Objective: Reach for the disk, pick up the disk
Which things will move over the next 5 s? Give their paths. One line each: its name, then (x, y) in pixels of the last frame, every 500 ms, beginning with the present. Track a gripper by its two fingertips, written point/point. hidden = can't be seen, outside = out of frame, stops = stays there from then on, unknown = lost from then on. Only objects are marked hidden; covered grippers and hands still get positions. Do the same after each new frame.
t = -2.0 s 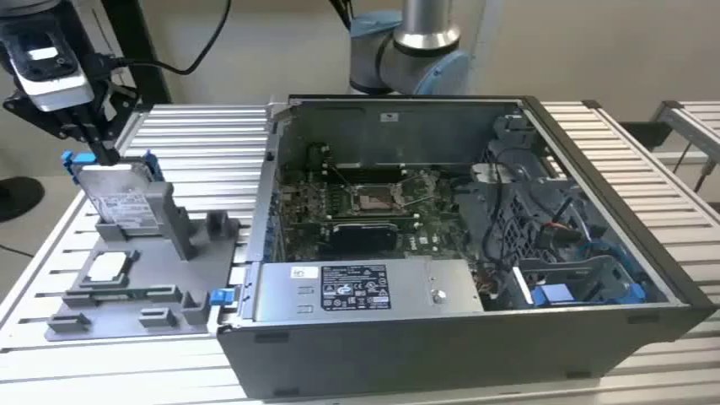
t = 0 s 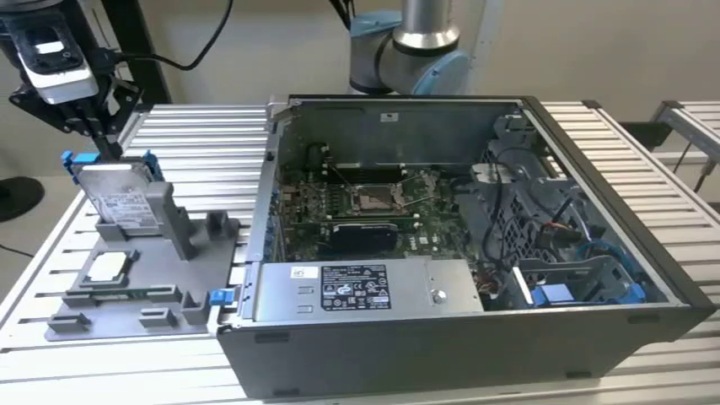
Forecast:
gripper: (118, 156)/(118, 156) (109, 150)/(109, 150) (92, 148)/(92, 148) (81, 147)/(81, 147) stops

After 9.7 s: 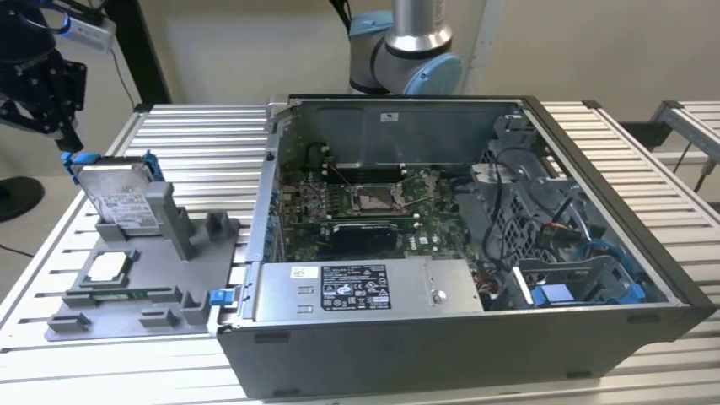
gripper: (73, 150)/(73, 150) (73, 150)/(73, 150) (74, 150)/(74, 150) (74, 150)/(74, 150) (74, 150)/(74, 150) (84, 122)/(53, 164) (84, 122)/(54, 164) (84, 123)/(55, 165) (88, 127)/(59, 169) (93, 131)/(66, 173) (98, 135)/(72, 177)

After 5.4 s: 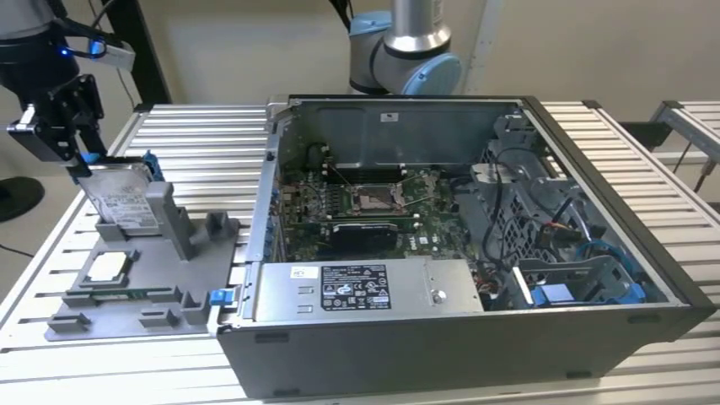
gripper: (100, 139)/(74, 181) (103, 145)/(78, 186) (106, 150)/(81, 191) (108, 155)/(85, 196) (111, 159)/(88, 201) (113, 164)/(91, 206) (115, 167)/(93, 209) (115, 167)/(93, 209) (109, 194)/(109, 194) stops

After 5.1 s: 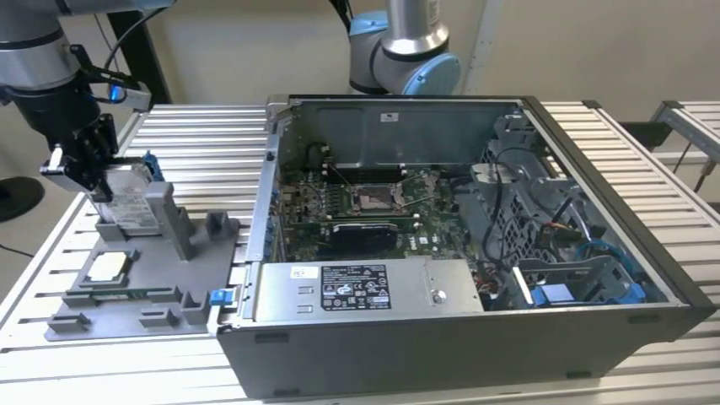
hard disk in blue caddy: (124, 196) (122, 193) (121, 190) (120, 187) (119, 183) (117, 180) (116, 176) (114, 172) (113, 170) (112, 167) (111, 163)
gripper: (109, 194)/(109, 194) (108, 193)/(108, 193) (105, 189)/(105, 189) (103, 185)/(103, 185) (101, 181)/(101, 181) (98, 177)/(98, 177) (96, 172)/(96, 172) (94, 169)/(94, 169) (92, 166)/(92, 166) (91, 164)/(91, 164) (89, 160)/(89, 160)

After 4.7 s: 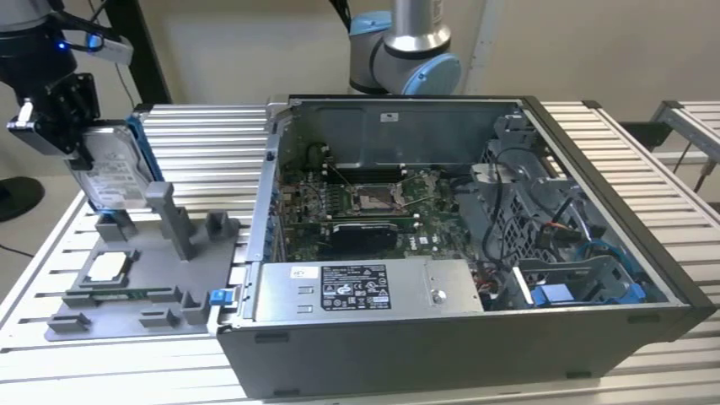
hard disk in blue caddy: (111, 165) (110, 162) (110, 160) (109, 158) (108, 156) (107, 154) (106, 152) (105, 149) (103, 144) (100, 137) (94, 123)
gripper: (90, 162)/(90, 162) (88, 159)/(88, 159) (87, 157)/(87, 157) (85, 154)/(85, 154) (84, 152)/(84, 152) (83, 150)/(83, 150) (82, 148)/(82, 148) (80, 145)/(80, 145) (77, 140)/(77, 140) (73, 133)/(73, 133) (65, 119)/(65, 119)

